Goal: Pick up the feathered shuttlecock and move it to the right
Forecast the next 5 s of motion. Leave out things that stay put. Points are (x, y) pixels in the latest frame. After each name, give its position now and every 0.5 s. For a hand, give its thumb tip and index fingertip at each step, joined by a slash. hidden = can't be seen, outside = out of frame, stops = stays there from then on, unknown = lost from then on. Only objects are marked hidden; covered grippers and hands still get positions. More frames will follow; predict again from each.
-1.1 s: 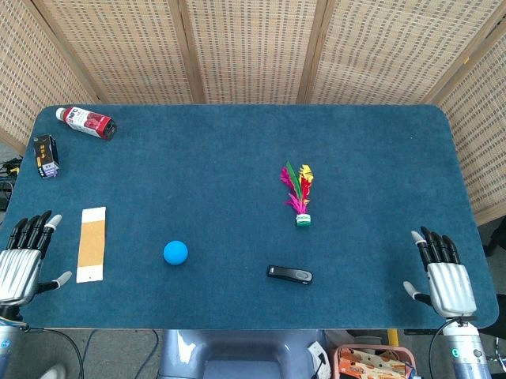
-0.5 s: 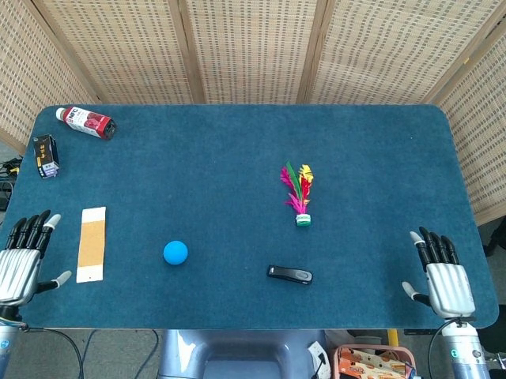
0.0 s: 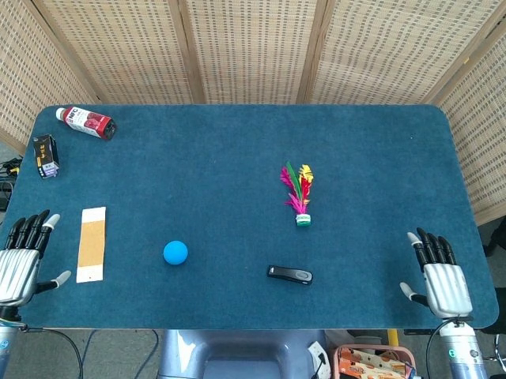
left robot hand: (69, 272)/(58, 216) (66, 271)/(54, 213) (64, 268)/(50, 210) (63, 266)/(49, 209) (62, 264)/(47, 207) stops
right robot hand: (402, 284)/(409, 234) (381, 260)/(387, 214) (336, 221)/(342, 181) (306, 206)/(312, 169) (287, 199)/(294, 165) (282, 194)/(289, 164) (283, 192)/(288, 169) (285, 189)/(289, 173) (289, 187)/(292, 176) (292, 184)/(294, 177) (296, 177)/(298, 169)

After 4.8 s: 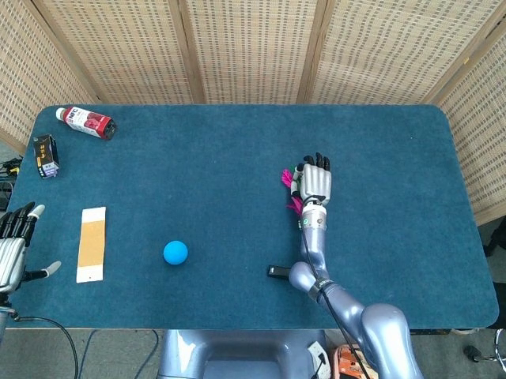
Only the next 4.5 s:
colorful feathered shuttlecock: (300, 195) (297, 181) (330, 174) (344, 171) (359, 168) (365, 169) (361, 179) (361, 188) stops
left robot hand: (59, 263)/(43, 206) (62, 265)/(46, 207) (68, 268)/(55, 210) (70, 269)/(58, 212) (71, 269)/(59, 212) (72, 270)/(63, 213) (74, 271)/(63, 214) (74, 271)/(63, 214) (69, 270)/(58, 213) (65, 270)/(53, 212)
right robot hand: (293, 182)/(296, 174) (299, 169)/(301, 160) (334, 162)/(337, 156) (353, 163)/(356, 157) (369, 165)/(373, 160) (377, 167)/(381, 161) (377, 168)/(382, 159) (375, 166)/(381, 154) (372, 189)/(392, 151) (402, 233)/(417, 187)

